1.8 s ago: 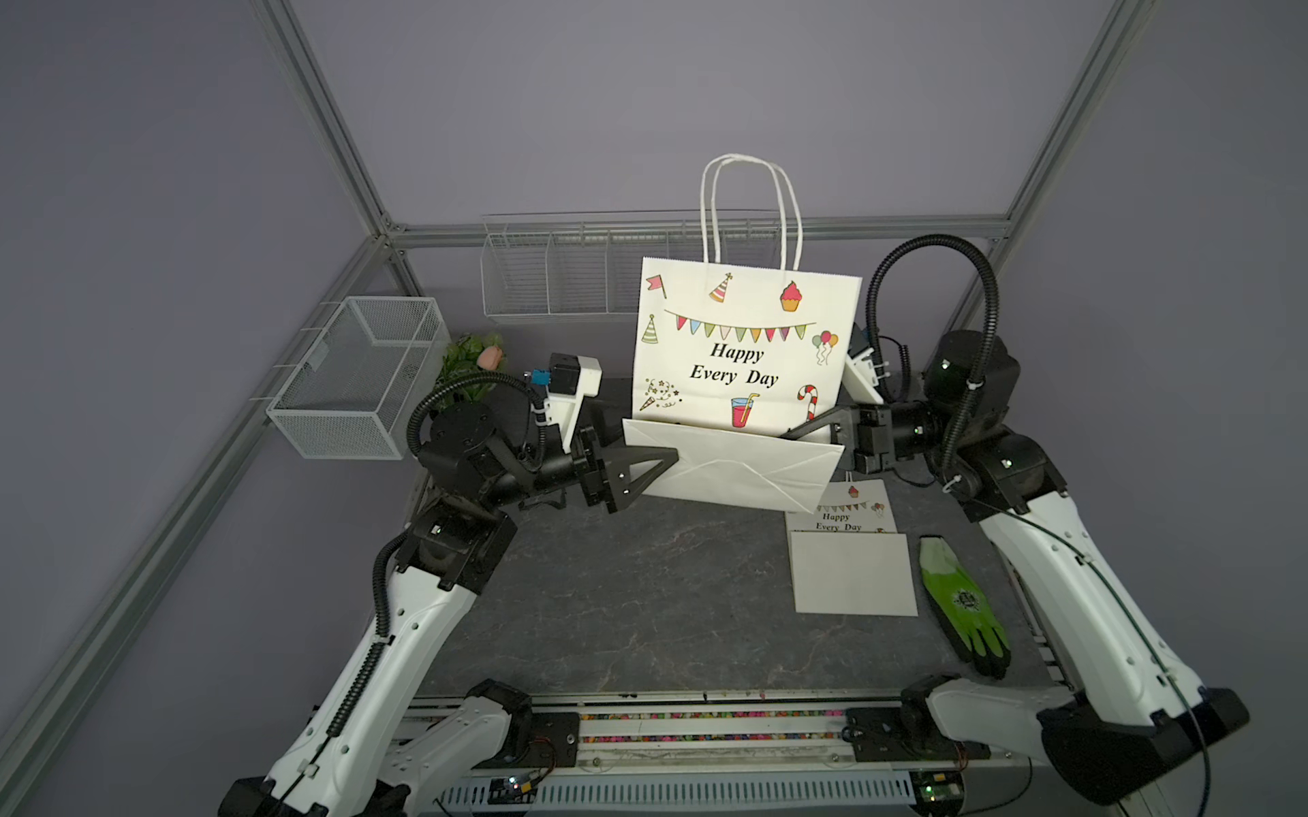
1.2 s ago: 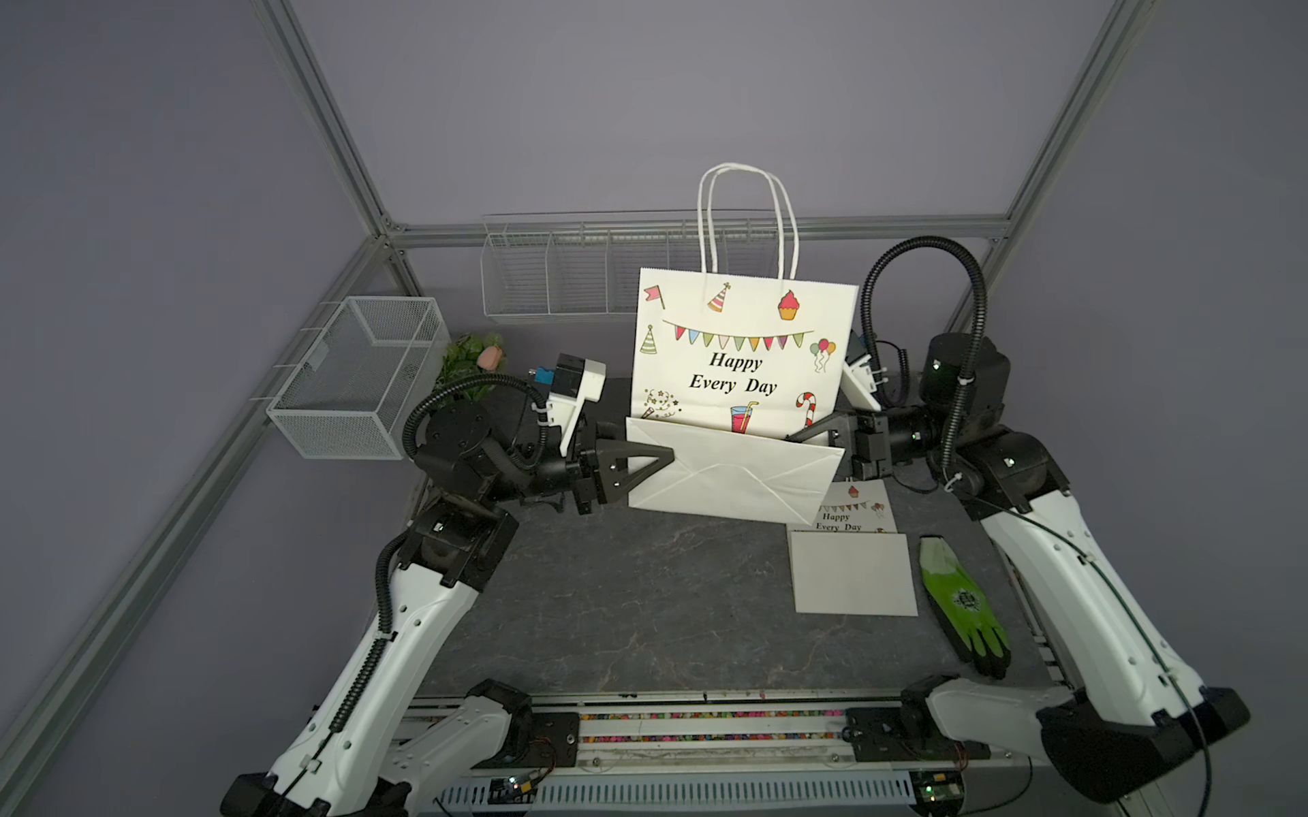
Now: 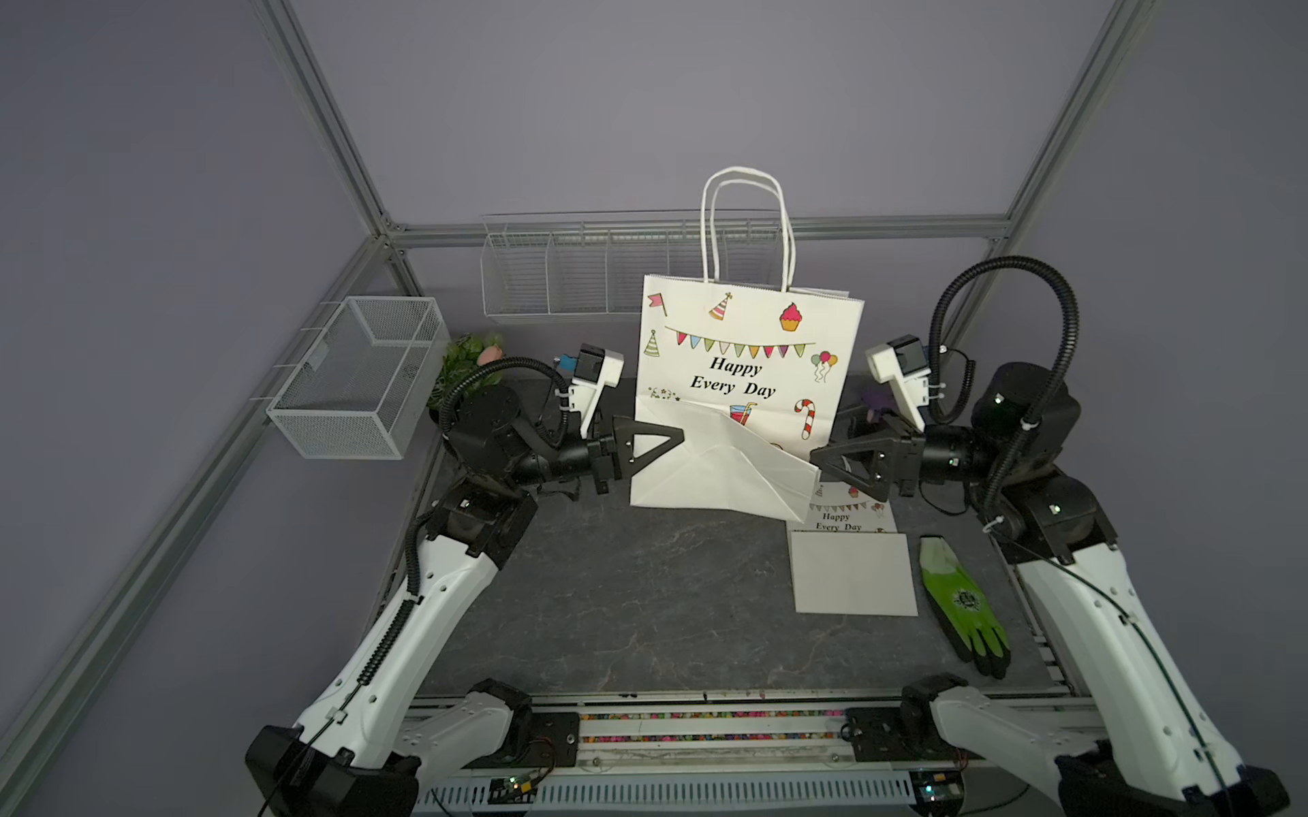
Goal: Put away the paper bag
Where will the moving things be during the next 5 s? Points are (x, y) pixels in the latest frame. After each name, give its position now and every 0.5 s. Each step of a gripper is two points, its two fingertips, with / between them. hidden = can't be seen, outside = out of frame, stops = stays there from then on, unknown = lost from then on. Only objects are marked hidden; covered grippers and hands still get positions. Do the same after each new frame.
white printed paper gift bag: (742, 392) (743, 389) (748, 399) (749, 405) (745, 413) (739, 417) (736, 430) (742, 487) (744, 539) (736, 556) (738, 544)
robot's left gripper: (681, 435)/(681, 435) (686, 432)/(686, 432) (688, 437)/(688, 437) (690, 445)/(690, 447) (688, 433)/(689, 438) (686, 438)/(686, 439) (683, 448)/(684, 450) (625, 453)/(632, 456) (585, 447)/(594, 450) (582, 452)/(591, 454) (607, 463)/(615, 464)
robot's right gripper: (808, 457)/(799, 430) (814, 475)/(807, 438) (793, 463)/(793, 444) (790, 443)/(790, 442) (787, 449)/(788, 448) (781, 459)/(781, 443) (771, 451)/(771, 450) (770, 499)/(770, 499) (761, 546)/(762, 546) (752, 554)/(753, 554) (752, 543)/(760, 545)

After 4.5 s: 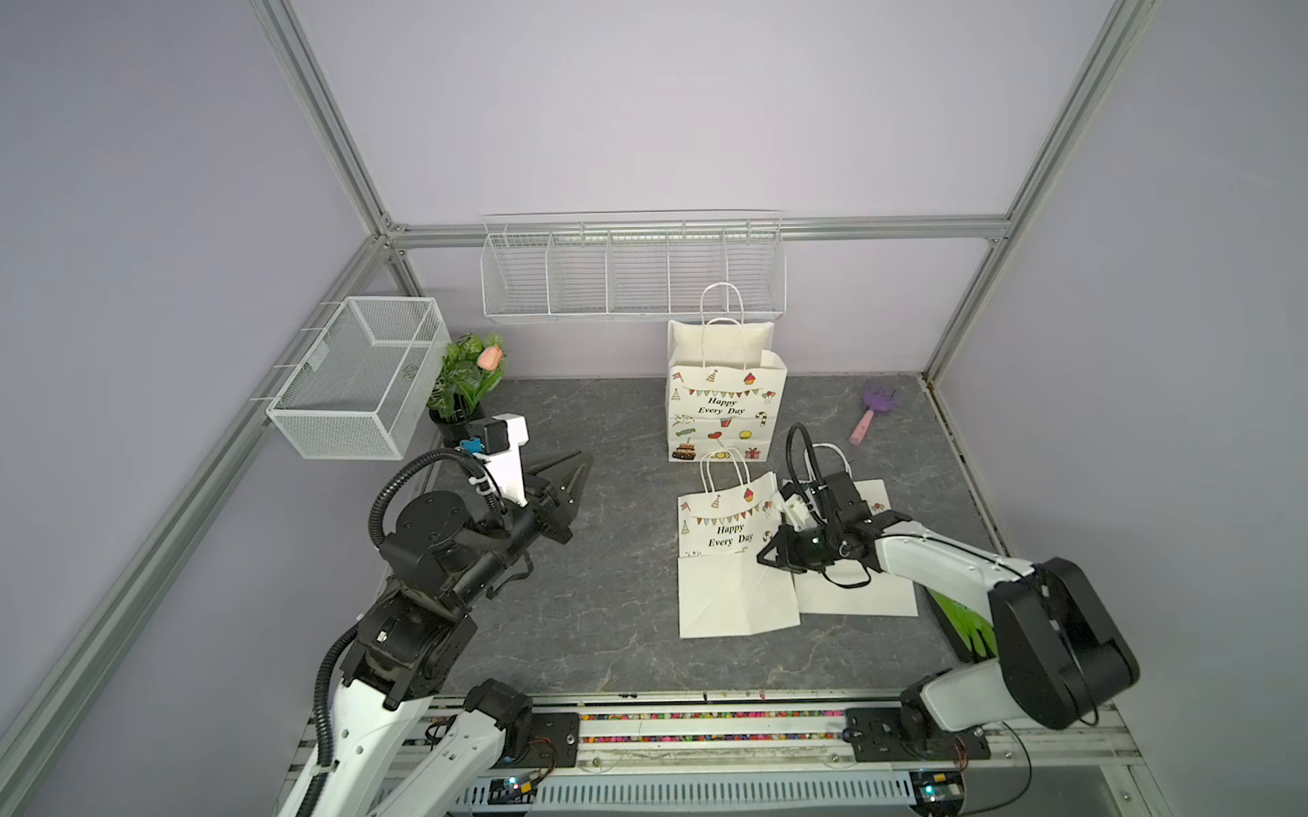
robot's left gripper: (582, 452)/(591, 454) (608, 463)/(615, 464) (609, 460)/(616, 461) (607, 461)/(615, 463) (599, 482)/(608, 482) (601, 483)/(610, 483) (611, 495)/(627, 495) (619, 499)/(635, 498) (602, 431)/(642, 432) (629, 391)/(672, 404) (638, 389)/(677, 405)
robot's right gripper: (752, 554)/(753, 554) (751, 542)/(761, 546) (759, 523)/(787, 529) (743, 522)/(752, 521) (723, 569)/(729, 568) (744, 558)/(751, 558) (754, 556)/(761, 555) (748, 508)/(773, 503) (780, 441)/(818, 437) (804, 400)/(837, 399) (800, 410)/(834, 408)

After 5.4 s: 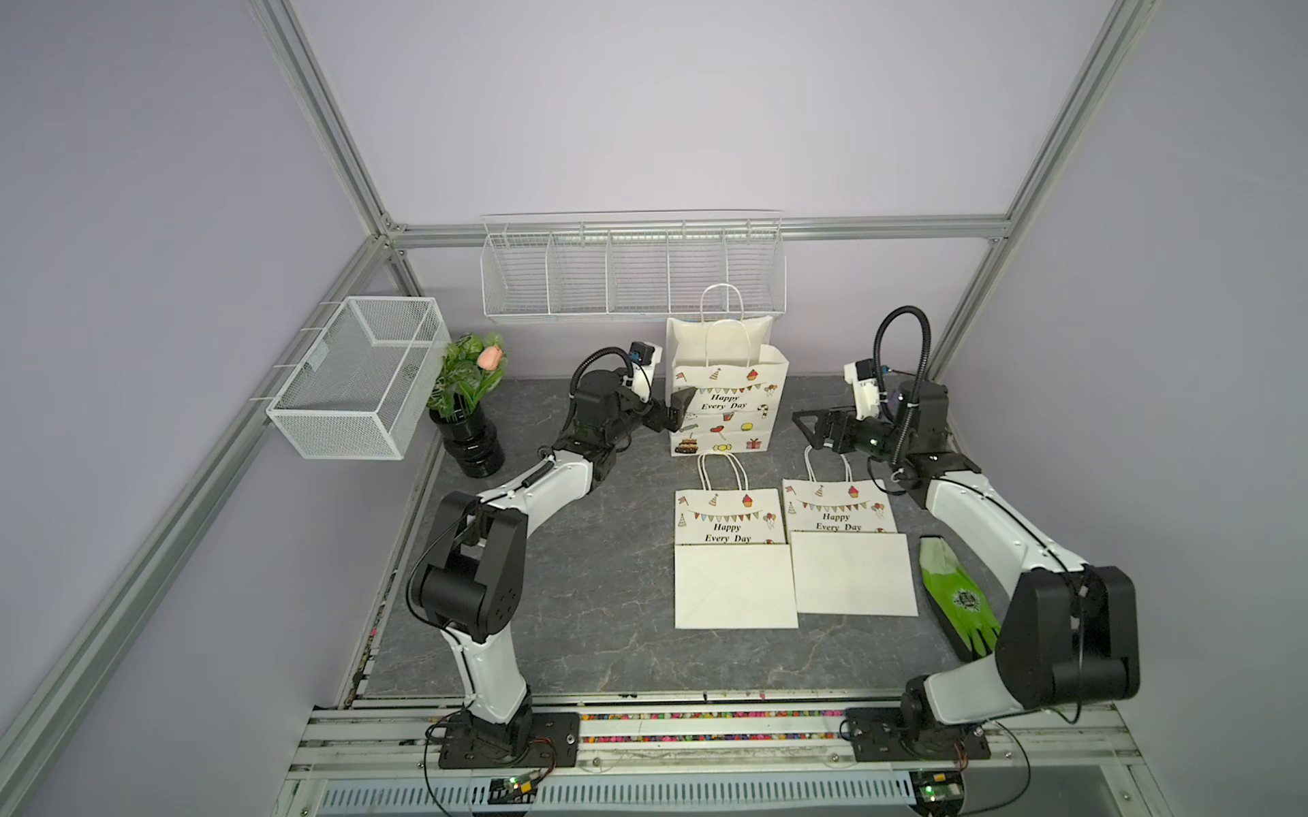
white printed paper gift bag: (734, 558) (734, 558) (734, 558) (734, 558) (734, 558) (737, 592) (740, 627) (742, 647) stops
white printed paper gift bag: (723, 382) (723, 382) (723, 382) (723, 382) (726, 384) (730, 371) (735, 357) (709, 353) (636, 362) (602, 378) (591, 398)
robot's left gripper: (655, 371)/(694, 391) (661, 371)/(692, 386) (672, 378)/(686, 385) (669, 364)/(688, 376) (679, 381)/(690, 387) (686, 382)/(686, 383) (681, 352)/(681, 352) (660, 333)/(660, 333) (562, 346)/(562, 346) (523, 380)/(523, 380) (514, 380)/(514, 380)
robot's right gripper: (796, 412)/(828, 409) (793, 413)/(824, 410) (792, 414)/(824, 411) (793, 412)/(824, 410) (792, 412)/(823, 410) (793, 412)/(822, 410) (803, 404)/(832, 400) (787, 411)/(808, 406) (716, 505)/(744, 493) (718, 545)/(747, 533) (724, 530)/(733, 526)

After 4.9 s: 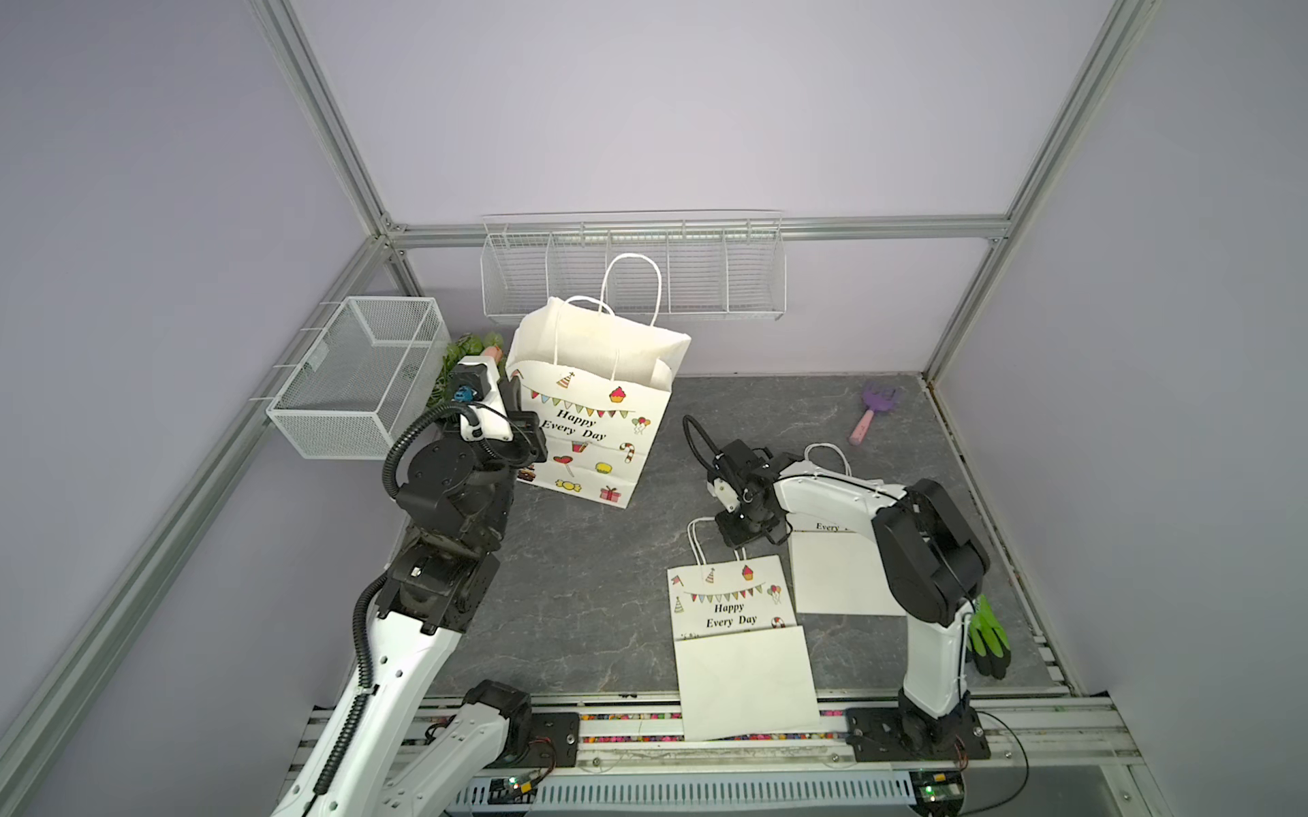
white printed paper gift bag: (742, 647) (735, 610) (727, 570) (724, 553) stops
white printed paper gift bag: (595, 394) (588, 391) (589, 388) (596, 389) (607, 385) (624, 378) (649, 376) (659, 372) (665, 375) (670, 380) (740, 404)
robot's left gripper: (514, 379)/(515, 379) (511, 383)/(511, 383) (513, 383)/(513, 383) (515, 383)/(516, 383) (532, 374)/(533, 374) (548, 363)/(548, 363) (567, 359)/(567, 359) (575, 358)/(576, 358) (588, 359)/(588, 359) (594, 363)/(598, 363) (563, 377)/(608, 390)
robot's right gripper: (721, 537)/(735, 531) (739, 504)/(741, 504) (730, 459)/(732, 458) (730, 447)/(741, 442) (722, 431)/(758, 418) (748, 457)/(783, 439) (728, 410)/(756, 382) (704, 414)/(730, 377) (705, 404)/(724, 379) (724, 385)/(726, 383) (791, 371)/(792, 371)

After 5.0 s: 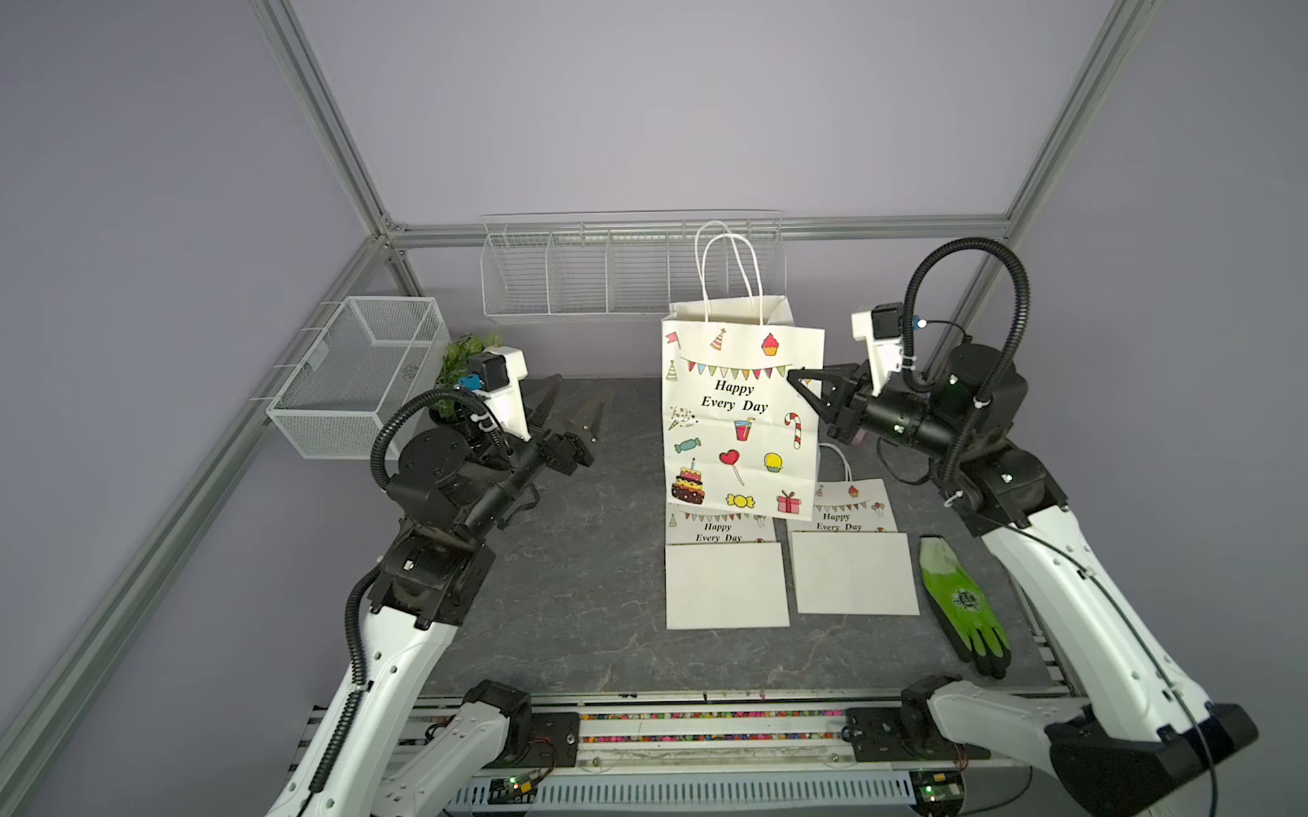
white printed paper gift bag: (740, 404) (756, 394) (757, 390) (758, 386) (751, 385) (746, 392) (744, 413) (744, 431) (751, 438) (748, 438) (741, 442)
robot's left gripper: (563, 377)/(608, 391) (588, 420)/(633, 433) (634, 374)/(657, 402) (667, 417)/(684, 456) (677, 410)/(696, 444) (666, 398)/(684, 430) (650, 393)/(663, 411) (642, 393)/(656, 414) (643, 394)/(660, 428) (645, 392)/(659, 449) (652, 387)/(668, 433)
robot's right gripper: (791, 371)/(792, 371) (815, 346)/(815, 346) (821, 324)/(821, 324) (826, 313)/(825, 312) (807, 318)/(806, 318) (800, 323)/(799, 322) (800, 340)/(799, 339) (802, 350)/(801, 349) (811, 350)/(811, 349) (801, 350)/(801, 350) (775, 369)/(775, 368)

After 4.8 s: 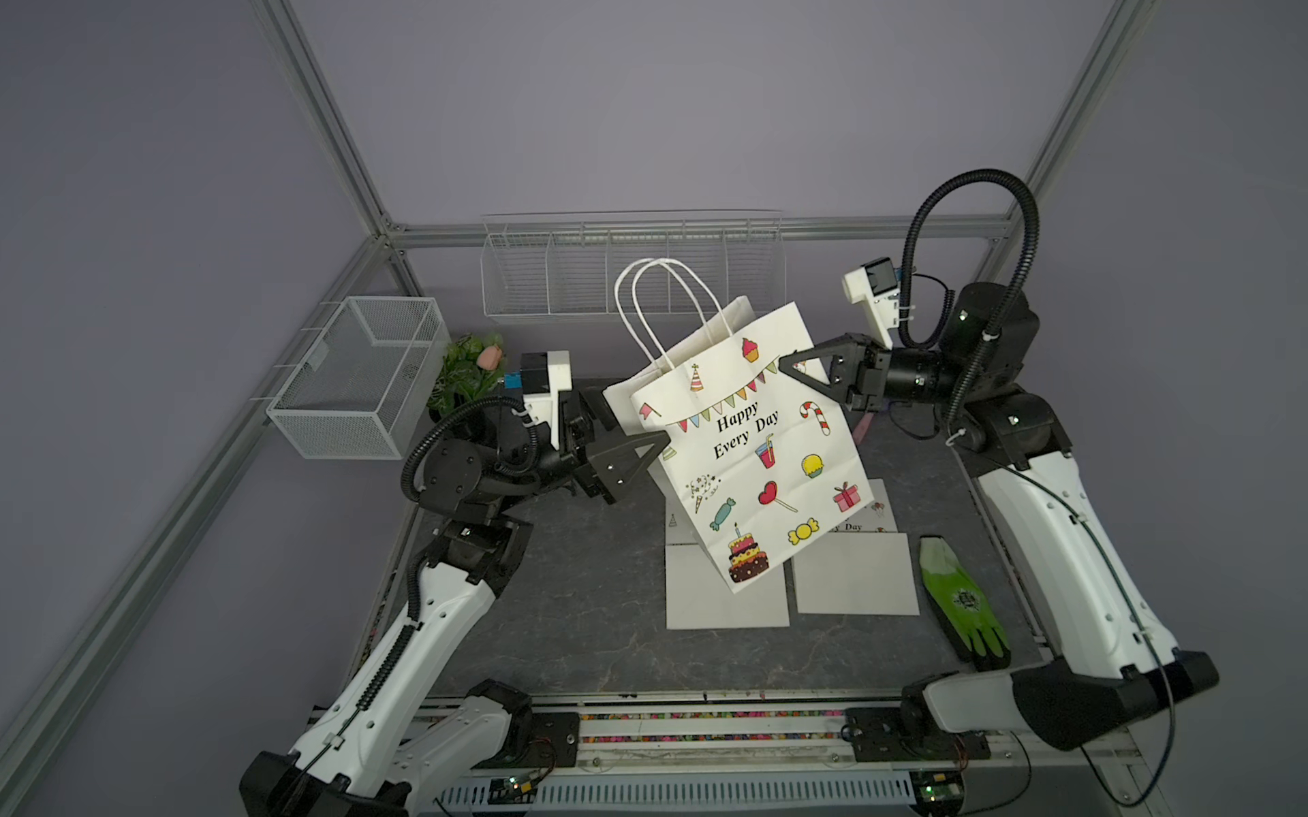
white printed paper gift bag: (746, 435) (733, 452) (734, 463) (737, 470) (734, 462) (730, 464) (725, 473) (713, 466) (711, 466) (711, 475) (717, 478)
robot's left gripper: (650, 388)/(666, 437) (654, 388)/(669, 431) (656, 391)/(668, 425) (661, 393)/(671, 423) (664, 399)/(670, 416) (667, 406)/(668, 407) (669, 411)/(669, 412) (676, 392)/(676, 392) (691, 380)/(690, 381) (691, 388)/(691, 388) (697, 389)/(696, 389)
robot's right gripper: (782, 362)/(782, 361) (759, 381)/(759, 381) (766, 383)/(766, 382) (755, 395)/(756, 394) (754, 396)/(754, 395) (758, 395)/(759, 394) (789, 388)/(808, 359) (811, 376)/(801, 351) (805, 416)/(785, 382) (820, 402)/(807, 376) (796, 419)/(781, 397)

